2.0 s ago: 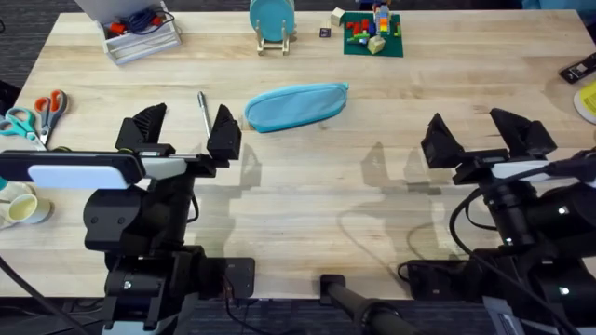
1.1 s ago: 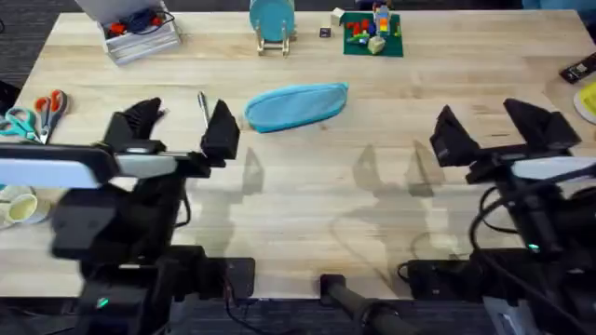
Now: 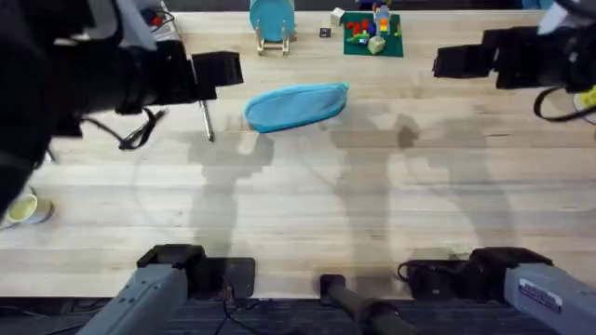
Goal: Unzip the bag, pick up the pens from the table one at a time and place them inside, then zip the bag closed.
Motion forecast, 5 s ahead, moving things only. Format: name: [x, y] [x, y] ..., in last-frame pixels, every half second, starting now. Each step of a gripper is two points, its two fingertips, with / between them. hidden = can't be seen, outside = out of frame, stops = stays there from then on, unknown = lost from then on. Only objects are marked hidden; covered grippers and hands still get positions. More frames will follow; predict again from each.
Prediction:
robot's left gripper: [173, 77]/[226, 71] [188, 83]/[236, 76] [188, 80]/[236, 78] [193, 49]/[237, 67] [228, 43]/[257, 76] [242, 61]/[261, 87] [248, 77]/[261, 100] [250, 83]/[261, 102] [260, 91]/[268, 108] [263, 100]/[263, 100] [263, 100]/[263, 100]
robot's right gripper: [441, 63]/[492, 61] [415, 75]/[460, 74] [415, 76]/[460, 74] [415, 76]/[460, 74] [415, 76]/[460, 74] [415, 76]/[460, 74] [415, 77]/[460, 75] stops

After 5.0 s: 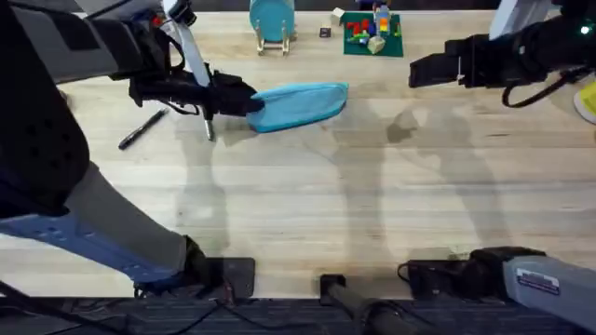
robot's right gripper: [415, 81]/[459, 79] [409, 79]/[452, 78] [388, 62]/[422, 64] [365, 44]/[395, 52] [350, 51]/[377, 50] [353, 65]/[374, 42] [358, 71]/[371, 35] [355, 89]/[363, 54] [353, 96]/[357, 60] [345, 104]/[344, 68] [345, 102]/[344, 70]

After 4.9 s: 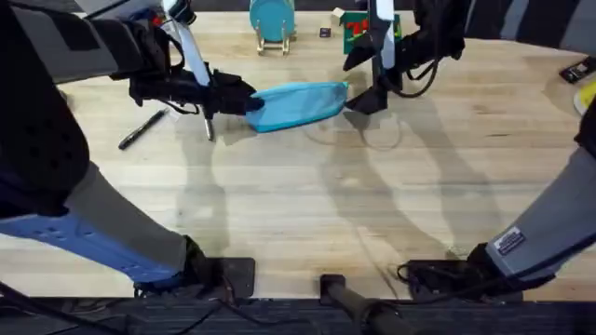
robot's right gripper: [345, 102]/[344, 70] [345, 100]/[344, 72] [345, 86]/[345, 86] [348, 83]/[348, 83] [357, 61]/[357, 61] [364, 57]/[364, 57] [367, 67]/[371, 45] [371, 80]/[381, 38] [376, 84]/[385, 48] [362, 84]/[368, 50] [353, 87]/[357, 55]

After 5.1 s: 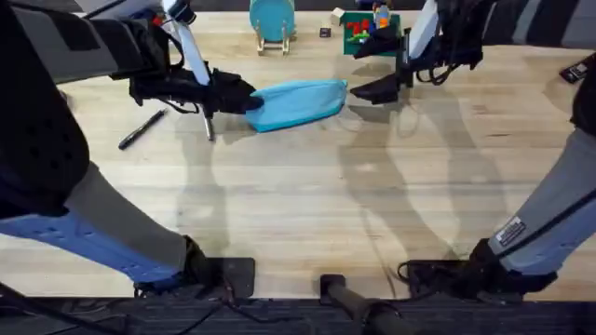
robot's right gripper: [353, 87]/[356, 56] [349, 91]/[351, 61] [344, 92]/[346, 65] [344, 87]/[344, 71] [345, 84]/[345, 84] [348, 83]/[348, 83] [352, 79]/[352, 79] [349, 78]/[349, 78] [348, 72]/[348, 72] [348, 71]/[348, 71] [347, 86]/[347, 86]

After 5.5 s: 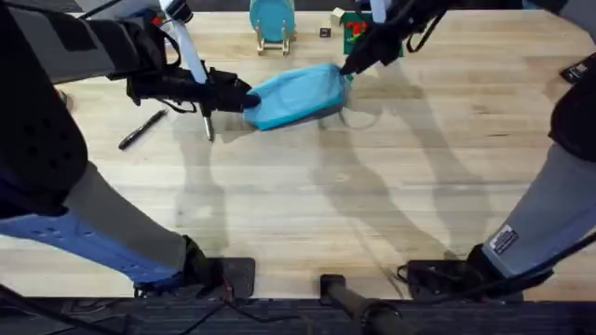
robot's right gripper: [342, 69]/[342, 69] [341, 66]/[341, 66] [341, 68]/[342, 68] [340, 67]/[340, 67] [327, 72]/[337, 46] [333, 74]/[344, 49] [359, 72]/[368, 47] [384, 68]/[395, 43] [425, 51]/[431, 29] [422, 56]/[421, 29] [407, 74]/[404, 51]

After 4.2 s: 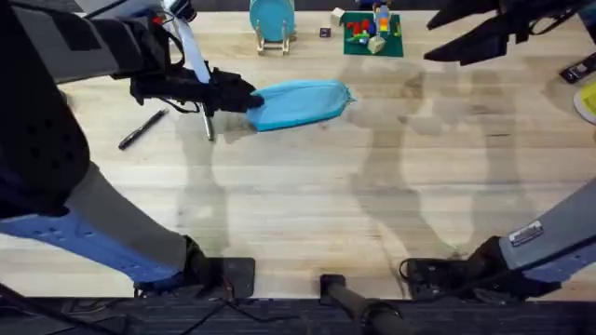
robot's right gripper: [429, 51]/[431, 25] [414, 70]/[411, 44] [400, 80]/[396, 59] [384, 95]/[380, 75] [365, 99]/[362, 77] [357, 101]/[353, 77] [352, 102]/[348, 78] [350, 102]/[346, 80] [350, 98]/[347, 83] [348, 91]/[348, 91] [352, 94]/[352, 94]

